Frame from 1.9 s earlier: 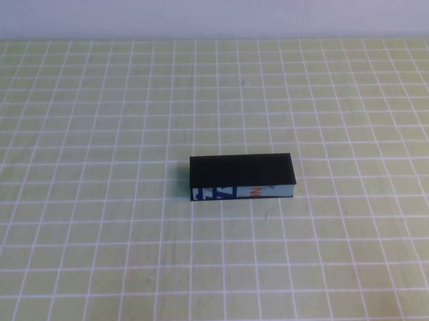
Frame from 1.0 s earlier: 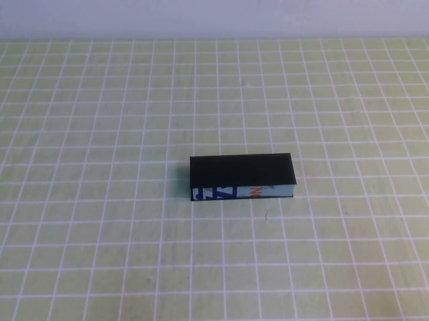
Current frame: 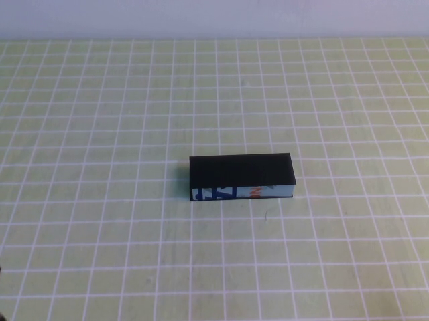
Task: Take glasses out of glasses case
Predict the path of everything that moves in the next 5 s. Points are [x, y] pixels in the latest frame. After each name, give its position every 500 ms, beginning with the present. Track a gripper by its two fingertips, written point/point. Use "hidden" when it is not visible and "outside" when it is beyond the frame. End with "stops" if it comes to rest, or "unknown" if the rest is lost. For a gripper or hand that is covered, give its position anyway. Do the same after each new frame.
robot's left gripper: outside [76, 188]/[76, 188] [134, 114]/[134, 114] [200, 113]/[200, 113] [215, 119]/[215, 119] [212, 144]/[212, 144] [211, 145]/[211, 145] [210, 150]/[210, 150] stops
robot's right gripper: outside outside outside outside outside [424, 222]/[424, 222] [293, 166]/[293, 166] [256, 177]/[258, 175] [247, 187]/[251, 165] stops

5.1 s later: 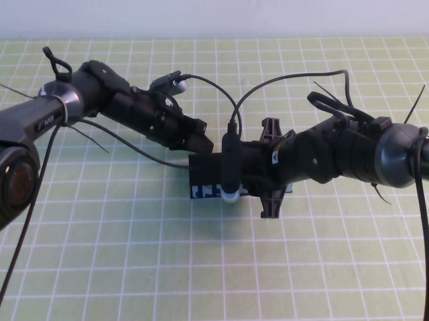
black glasses case with printed side: [241, 174] [240, 171] [239, 169] [237, 169] [235, 168] [233, 169] [232, 169] [232, 169] [232, 169] [232, 169] [232, 165]
robot's left gripper: [212, 152]/[212, 152] [212, 152]/[212, 152] [197, 132]/[197, 132] [190, 138]/[190, 138] [198, 166]/[198, 166] [198, 163]/[198, 163] [199, 149]/[199, 149] [200, 154]/[200, 154] [201, 155]/[201, 155] [203, 156]/[203, 156] [203, 158]/[203, 158]
robot's right gripper: [247, 185]/[248, 166] [248, 175]/[248, 170] [246, 169]/[246, 167] [244, 162]/[244, 161] [240, 159]/[240, 157] [238, 157]/[238, 156] [236, 153]/[236, 152] [236, 153]/[236, 152] [230, 136]/[241, 116] [219, 170]/[220, 169] [236, 174]/[236, 174]

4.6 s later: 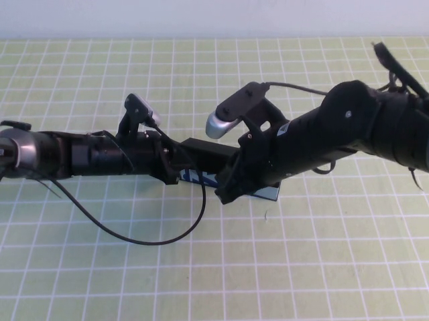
black glasses case with printed side: [232, 169] [232, 164] [233, 159] [234, 159] [234, 162] [233, 159] [233, 159] [233, 159] [233, 159] [234, 158] [237, 159]
robot's left gripper: [203, 156]/[203, 156] [204, 159]/[204, 159] [207, 172]/[207, 172] [211, 179]/[211, 179] [212, 182]/[212, 182] [208, 158]/[208, 158] [195, 138]/[195, 138] [194, 138]/[194, 138] [194, 139]/[194, 139] [194, 140]/[194, 140] [194, 142]/[194, 142]
robot's right gripper: [221, 179]/[221, 179] [242, 167]/[242, 167] [262, 135]/[262, 135] [258, 139]/[258, 139] [257, 145]/[257, 145] [245, 143]/[245, 143] [236, 173]/[236, 159] [232, 177]/[232, 161] [234, 179]/[233, 164] [234, 179]/[233, 162] [238, 181]/[237, 172]

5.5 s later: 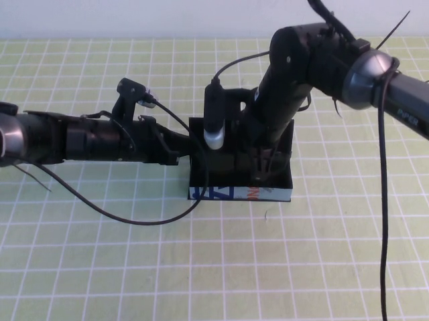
black-framed glasses: [251, 161] [265, 114] [371, 144] [347, 188] [343, 195] stops
robot's left gripper: [198, 146]/[198, 146] [187, 101]/[187, 101] [151, 98]/[151, 98] [159, 102]/[159, 102] [159, 97]/[159, 97] [109, 44]/[109, 44] [15, 157]/[15, 157] outside outside stops
robot's right gripper: [240, 165]/[240, 161] [257, 107]/[259, 103] [363, 135]/[368, 135] [335, 187]/[340, 187] [334, 186]/[354, 189] [396, 179]/[405, 179] outside outside outside outside outside

